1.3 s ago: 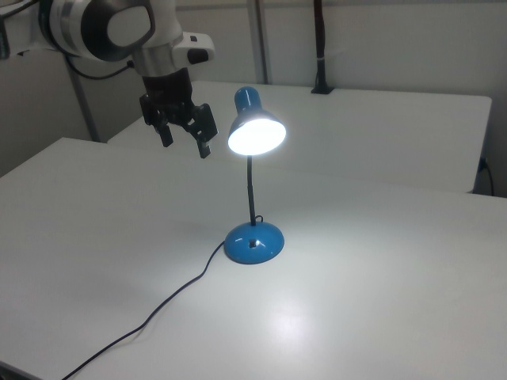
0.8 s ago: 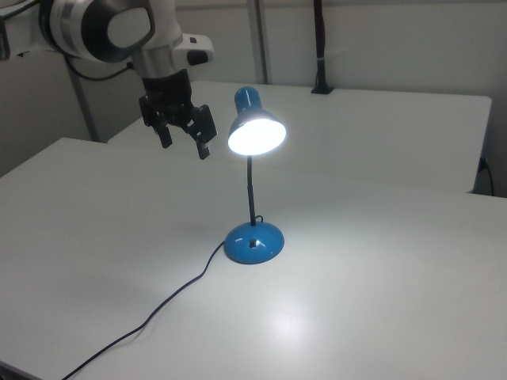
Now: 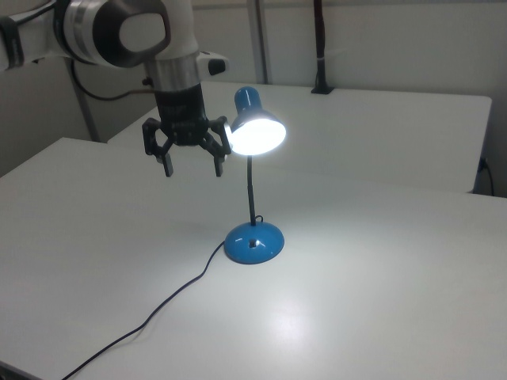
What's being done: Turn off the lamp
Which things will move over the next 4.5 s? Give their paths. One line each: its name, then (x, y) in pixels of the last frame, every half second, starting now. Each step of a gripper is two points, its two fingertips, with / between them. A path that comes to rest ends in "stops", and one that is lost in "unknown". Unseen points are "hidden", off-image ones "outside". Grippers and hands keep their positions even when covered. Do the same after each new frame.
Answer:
gripper: (218, 174)/(173, 174) (225, 224)/(217, 224) (250, 238)/(250, 238) (260, 244)/(260, 244) (253, 245)/(253, 245) (254, 246)/(253, 246) (235, 266)/(234, 266) (226, 236)/(201, 231) (212, 182)/(172, 176) (215, 163)/(179, 156)

